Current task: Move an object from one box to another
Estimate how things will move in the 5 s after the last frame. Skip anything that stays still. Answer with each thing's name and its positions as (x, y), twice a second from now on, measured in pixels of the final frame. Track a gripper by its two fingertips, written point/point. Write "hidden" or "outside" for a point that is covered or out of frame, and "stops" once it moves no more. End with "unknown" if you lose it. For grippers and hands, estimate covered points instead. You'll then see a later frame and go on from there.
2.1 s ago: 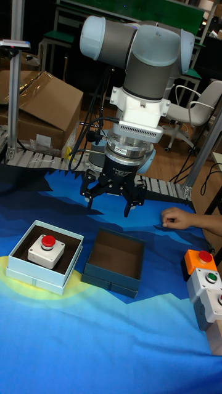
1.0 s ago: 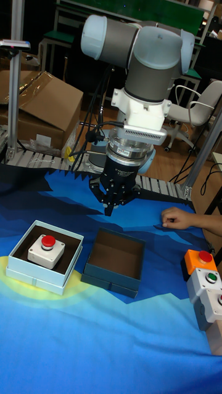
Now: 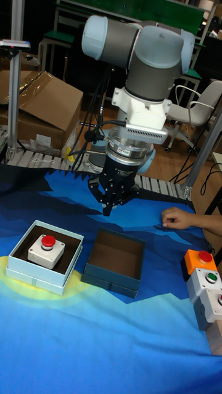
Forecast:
black two-finger gripper: (105, 215)/(108, 216) (104, 215)/(107, 216) (88, 222)/(98, 221) (61, 235)/(82, 230) (40, 251)/(68, 237) (33, 259)/(60, 241) (34, 263)/(58, 245) (36, 267)/(59, 248) (36, 266)/(59, 248) (37, 265)/(59, 247) (36, 263)/(60, 245)

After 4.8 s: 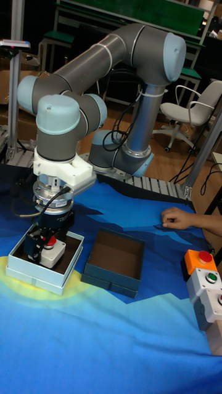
white switch box with red button: (47, 254) (48, 251) (51, 246) (65, 230) (83, 226) (115, 230) (123, 238) (125, 248) (127, 258) (126, 261) (124, 265)
black two-finger gripper: (37, 265)/(60, 246) (35, 261)/(59, 244) (36, 255)/(63, 241) (48, 239)/(79, 231) (65, 231)/(99, 229) (97, 229)/(131, 233) (106, 236)/(139, 241) (108, 246)/(141, 251) (111, 256)/(143, 260) (109, 258)/(142, 261) (108, 262)/(141, 263)

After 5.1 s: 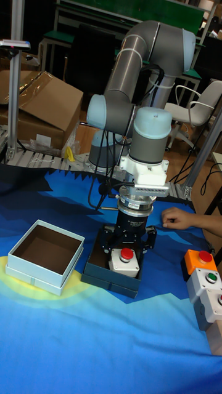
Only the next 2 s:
black two-finger gripper: (107, 262)/(141, 263) (106, 251)/(128, 252) (105, 240)/(115, 241) (94, 230)/(97, 231) (72, 222)/(75, 223)

